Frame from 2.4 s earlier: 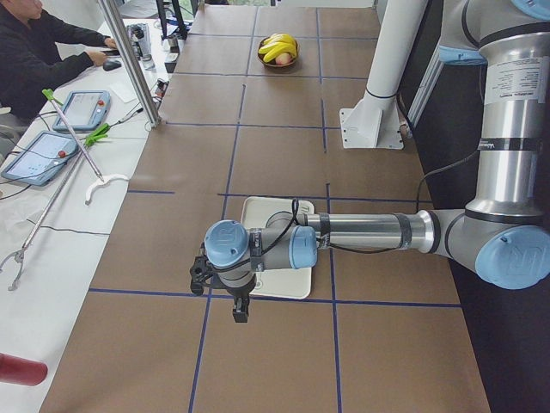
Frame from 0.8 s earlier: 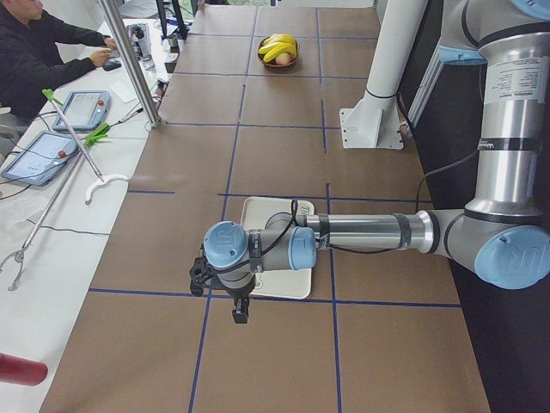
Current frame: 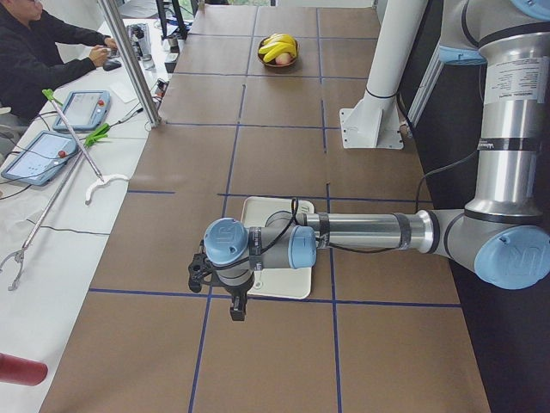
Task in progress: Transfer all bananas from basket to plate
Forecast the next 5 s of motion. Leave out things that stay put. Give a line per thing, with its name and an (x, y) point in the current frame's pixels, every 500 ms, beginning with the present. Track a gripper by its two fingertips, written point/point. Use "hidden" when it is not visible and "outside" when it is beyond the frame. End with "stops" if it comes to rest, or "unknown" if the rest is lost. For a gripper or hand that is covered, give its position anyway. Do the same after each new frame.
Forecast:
yellow banana: (280, 50) (280, 50) (280, 50) (280, 50) (280, 50) (280, 50) (280, 50) (278, 49) (275, 47) (264, 49) (277, 68)
robot's left gripper: (242, 312)/(245, 279) (241, 311)/(245, 278) (239, 309)/(243, 276) (241, 312)/(245, 279) (241, 312)/(245, 279) (241, 313)/(245, 281) (241, 315)/(246, 282) (243, 316)/(247, 283) (238, 310)/(242, 277) (216, 268)/(219, 238) (223, 200)/(219, 175)
robot's right gripper: outside (268, 8)/(264, 4) (267, 21)/(264, 14) (274, 34)/(270, 26) (283, 45)/(278, 36) (286, 52)/(281, 43) (286, 52)/(282, 45) (286, 48)/(284, 44) (281, 39)/(279, 36) (269, 47)/(270, 45) (275, 61)/(276, 62)

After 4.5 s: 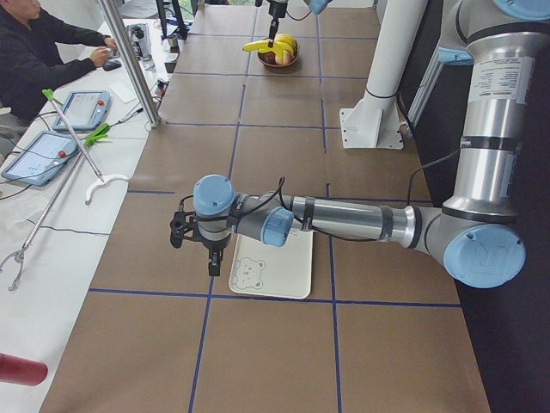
yellow banana: (264, 48) (277, 67) (290, 86) (294, 91) (296, 91) (296, 91) (296, 91) (295, 92) (294, 92) (289, 107) (277, 155)
robot's left gripper: (217, 270)/(219, 241) (222, 203)/(219, 178) (243, 136)/(235, 113) (265, 102)/(255, 81) (280, 96)/(271, 76) (285, 97)/(278, 78) (285, 97)/(278, 79) (284, 92)/(281, 84) (283, 92)/(280, 85) (269, 110)/(266, 103) (253, 169)/(251, 162)
robot's right gripper: (269, 46)/(270, 45) (274, 60)/(275, 61) (296, 84)/(296, 85) (300, 89)/(300, 91) (301, 89)/(300, 91) (300, 88)/(300, 90) (299, 88)/(299, 90) (299, 88)/(299, 89) (300, 84)/(299, 88) (297, 77)/(297, 82) (279, 64)/(280, 64)

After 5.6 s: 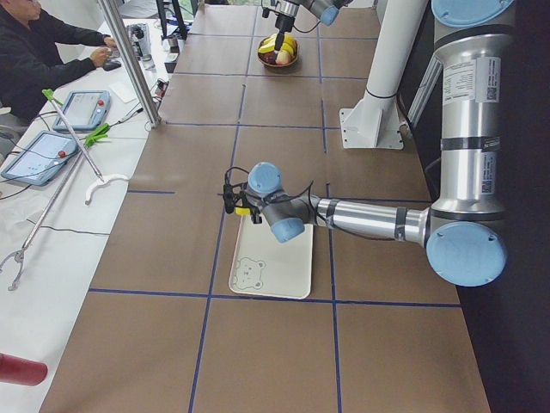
yellow banana: (262, 212) (265, 230) (267, 247) (270, 265) stops
robot's left gripper: (260, 259)/(260, 251) (261, 267)/(260, 258) (258, 263)/(257, 252) (257, 265)/(254, 240) (253, 248)/(250, 223) (250, 244)/(247, 220) stops
robot's right gripper: (270, 53)/(269, 47) (269, 48)/(268, 43) (268, 45)/(267, 39) (269, 43)/(267, 36) (277, 34)/(274, 27) (279, 32)/(279, 25) (280, 36)/(281, 29) (282, 40)/(283, 34) stops

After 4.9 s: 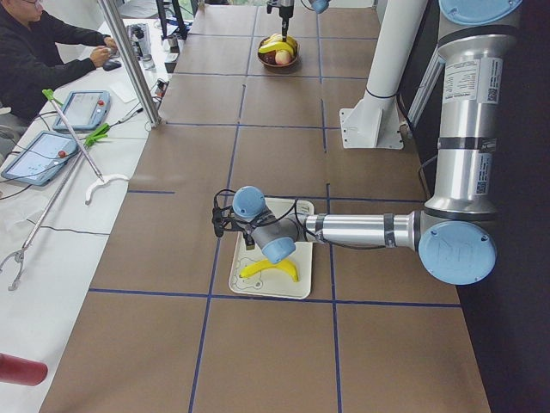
yellow banana: (280, 40) (277, 30) (273, 20) (265, 26) (263, 39) (272, 57) (282, 75) (289, 88) (289, 88) (288, 90) (283, 104)
robot's left gripper: (248, 242)/(244, 217) (247, 240)/(243, 215) (243, 231)/(240, 207) (238, 186)/(231, 164) (240, 139)/(229, 118) (253, 113)/(242, 93) (266, 104)/(257, 84) (276, 98)/(267, 80) (277, 95)/(271, 82) (275, 94)/(273, 87) (265, 105)/(263, 98)
robot's right gripper: (283, 40)/(283, 36) (282, 26)/(282, 23) (277, 14)/(278, 11) (266, 19)/(268, 18) (269, 51)/(271, 51) (290, 78)/(290, 79) (292, 82)/(292, 83) (292, 84)/(292, 85) (293, 83)/(292, 84) (293, 81)/(293, 83) (293, 74)/(292, 78)

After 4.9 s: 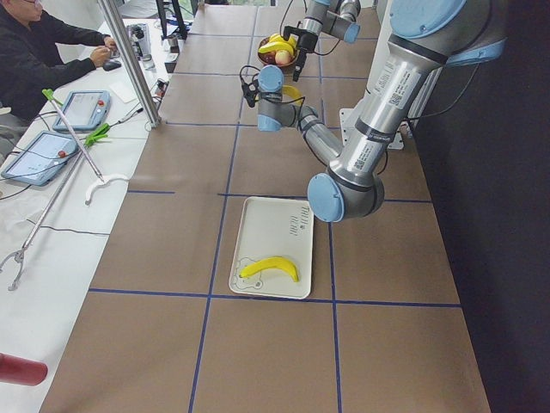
yellow banana: (284, 92) (276, 150) (268, 209) (266, 226) (268, 230) (269, 235) stops
robot's left gripper: (269, 100)/(266, 93) (252, 148)/(250, 140) (256, 216)/(256, 209) (263, 237)/(262, 220) (264, 229)/(263, 205) (257, 184)/(251, 161) (258, 176)/(251, 154) stops
robot's right gripper: (293, 76)/(293, 79) (287, 69)/(287, 73) (274, 66)/(275, 67) (271, 64)/(272, 64) (263, 44)/(266, 45) (269, 29)/(273, 27) (280, 32)/(284, 29) (287, 47)/(290, 41) (288, 47)/(292, 41) (286, 49)/(290, 42) (284, 49)/(287, 43)

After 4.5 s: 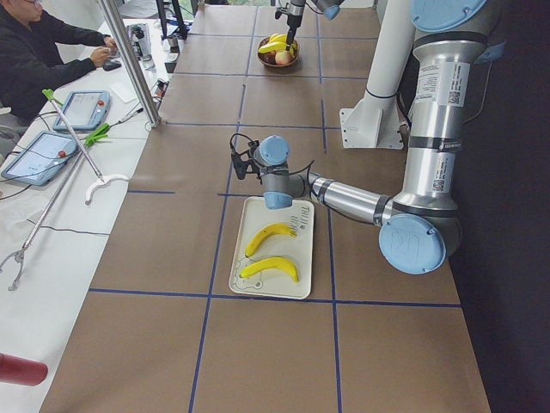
yellow banana: (277, 47) (276, 46) (275, 44) (272, 40) (269, 38) (268, 63) (271, 75) (277, 80) (280, 83) stops
robot's left gripper: (258, 176)/(251, 154) (258, 177)/(252, 154) (259, 176)/(252, 153) (259, 176)/(252, 153) (258, 172)/(251, 150) (255, 144)/(245, 122) (258, 114)/(246, 94) (269, 96)/(258, 76) (279, 92)/(268, 73) (278, 86)/(272, 76) (275, 86)/(271, 78)
robot's right gripper: (286, 49)/(290, 42) (284, 49)/(287, 43) (283, 46)/(284, 44) (279, 37)/(280, 36) (268, 42)/(269, 42) (272, 65)/(274, 67) (285, 79)/(286, 81) (290, 82)/(290, 84) stops

